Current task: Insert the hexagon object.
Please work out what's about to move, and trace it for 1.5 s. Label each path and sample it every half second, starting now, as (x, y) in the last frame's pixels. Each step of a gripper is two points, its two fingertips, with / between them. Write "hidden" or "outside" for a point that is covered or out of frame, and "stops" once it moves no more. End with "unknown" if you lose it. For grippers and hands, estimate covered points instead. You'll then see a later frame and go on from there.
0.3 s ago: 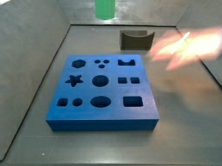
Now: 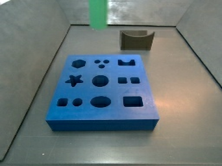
green hexagonal peg: (98, 8) (77, 20) (67, 37) (72, 47)
robot gripper: outside (57, 21)/(77, 21) (56, 33)/(75, 34) (62, 43)/(80, 44)

